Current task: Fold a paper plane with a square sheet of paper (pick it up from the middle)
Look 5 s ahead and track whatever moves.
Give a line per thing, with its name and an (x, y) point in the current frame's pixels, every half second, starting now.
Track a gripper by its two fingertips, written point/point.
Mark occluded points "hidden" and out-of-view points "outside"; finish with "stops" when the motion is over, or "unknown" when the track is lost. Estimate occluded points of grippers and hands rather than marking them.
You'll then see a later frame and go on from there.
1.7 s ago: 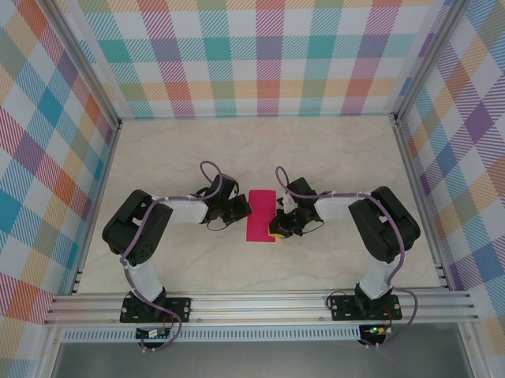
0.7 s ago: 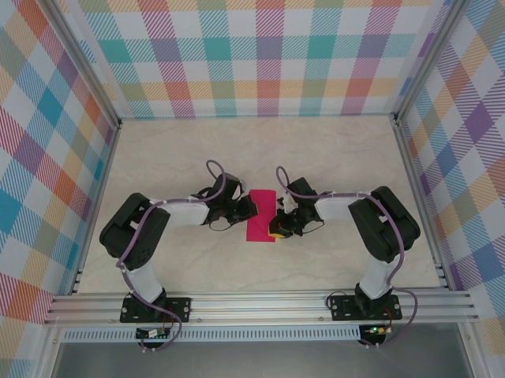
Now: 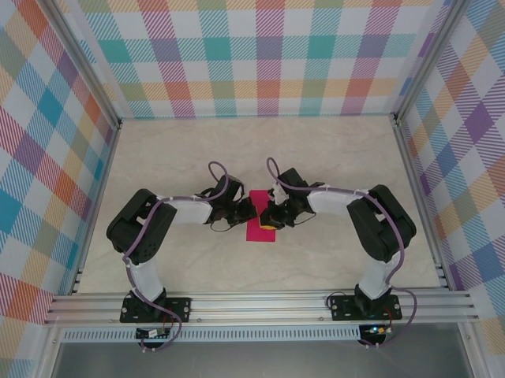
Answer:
robot's left gripper: (256, 216)/(256, 216) (256, 216)/(256, 216) (256, 216)/(256, 216) (256, 216)/(256, 216) (256, 216)/(256, 216) (257, 214)/(258, 213) (264, 219)/(264, 219) (262, 219)/(262, 219) (252, 212)/(252, 212) (252, 204)/(252, 204) (257, 215)/(257, 215)
robot's right gripper: (260, 226)/(261, 227) (258, 228)/(259, 229) (265, 237)/(266, 238) (272, 242)/(274, 243) (264, 230)/(266, 231) (266, 236)/(268, 236) (266, 236)/(268, 236) (267, 236)/(268, 236) (266, 235)/(268, 236) (264, 231)/(268, 233) (272, 221)/(280, 224)

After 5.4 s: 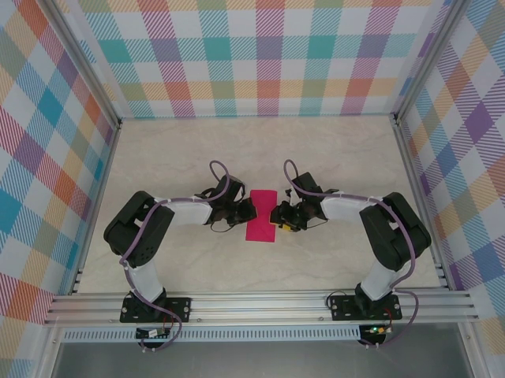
folded red paper: (262, 216) (262, 216) (262, 216) (262, 216) (261, 215) (260, 215) (260, 215) (262, 213) (288, 202) (308, 203) (298, 215)
robot's left gripper: (256, 216)/(256, 216) (256, 217)/(256, 217) (255, 217)/(255, 217) (255, 217)/(255, 217) (255, 217)/(255, 217) (252, 217)/(252, 217) (253, 217)/(253, 217) (245, 199)/(251, 197) (220, 205)/(231, 201) (206, 210)/(220, 204) (192, 211)/(207, 203)
robot's right gripper: (271, 223)/(279, 226) (268, 221)/(275, 225) (268, 219)/(275, 222) (269, 219)/(276, 223) (268, 219)/(275, 223) (268, 218)/(275, 223) (266, 221)/(270, 223) (269, 218)/(269, 218) (290, 205)/(290, 205) (318, 208)/(318, 208) (291, 224)/(292, 224)

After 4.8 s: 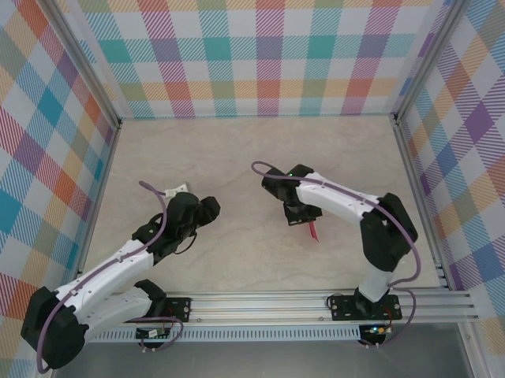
folded red paper: (306, 212) (286, 220) (270, 219) stops
robot's left gripper: (199, 210)/(214, 202) (190, 213)/(206, 205) (188, 215)/(206, 205) (191, 218)/(210, 209) (207, 216)/(225, 209) (223, 216)/(234, 212) (254, 208)/(255, 208) (259, 208)/(259, 208) stops
robot's right gripper: (308, 218)/(309, 218) (275, 226)/(277, 225) (254, 226)/(261, 225) (255, 215)/(264, 217) (258, 226)/(262, 227) (257, 228)/(260, 230) (273, 224)/(278, 227) (278, 229)/(284, 232) stops

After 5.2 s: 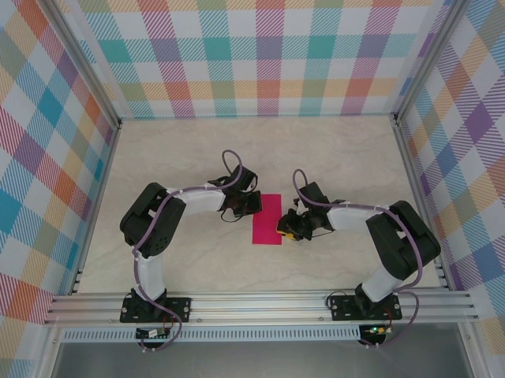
robot's right gripper: (277, 231)/(282, 234) (273, 225)/(278, 227) (276, 227)/(282, 230) (274, 228)/(280, 231) (273, 227)/(281, 230) (277, 229)/(284, 231) (277, 229)/(282, 231) (277, 228)/(284, 231) (275, 230)/(281, 232) (269, 227)/(274, 229) (264, 214)/(273, 219)

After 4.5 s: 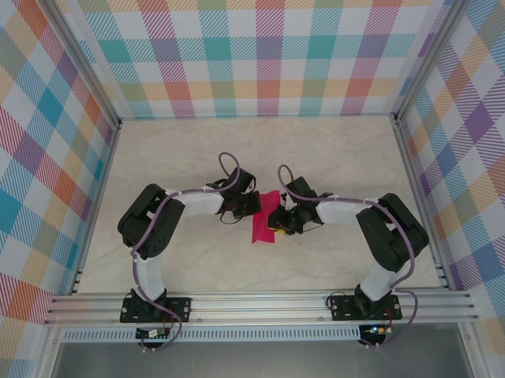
robot's left gripper: (259, 210)/(259, 210) (259, 210)/(259, 210) (259, 210)/(259, 210) (249, 218)/(254, 216) (252, 230)/(267, 234) (268, 233)/(283, 242) (267, 232)/(271, 234) (264, 234)/(264, 234) (257, 238)/(257, 238) (257, 240)/(257, 240) (254, 233)/(254, 233)
robot's right gripper: (269, 227)/(274, 229) (264, 214)/(273, 219) (267, 215)/(273, 218) (271, 219)/(272, 219) (269, 217)/(270, 218) (269, 217)/(270, 218) (270, 217)/(271, 218) (274, 215)/(278, 218) (271, 205)/(273, 207) (263, 212)/(266, 214) (264, 216)/(266, 217)

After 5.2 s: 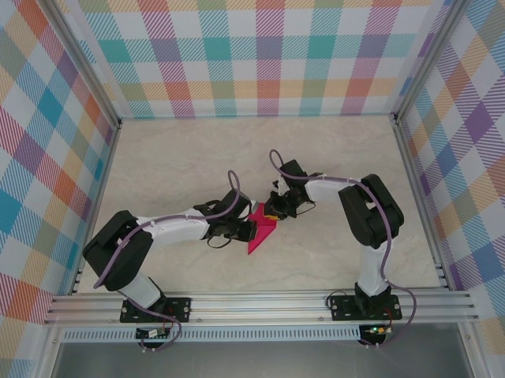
robot's right gripper: (264, 216)/(267, 217) (264, 216)/(267, 217) (264, 216)/(267, 217) (264, 216)/(267, 217) (264, 216)/(267, 217) (266, 215)/(269, 216) (266, 216)/(268, 217) (266, 216)/(268, 217) (266, 216)/(268, 217) (266, 216)/(268, 217) (278, 224)/(278, 224)

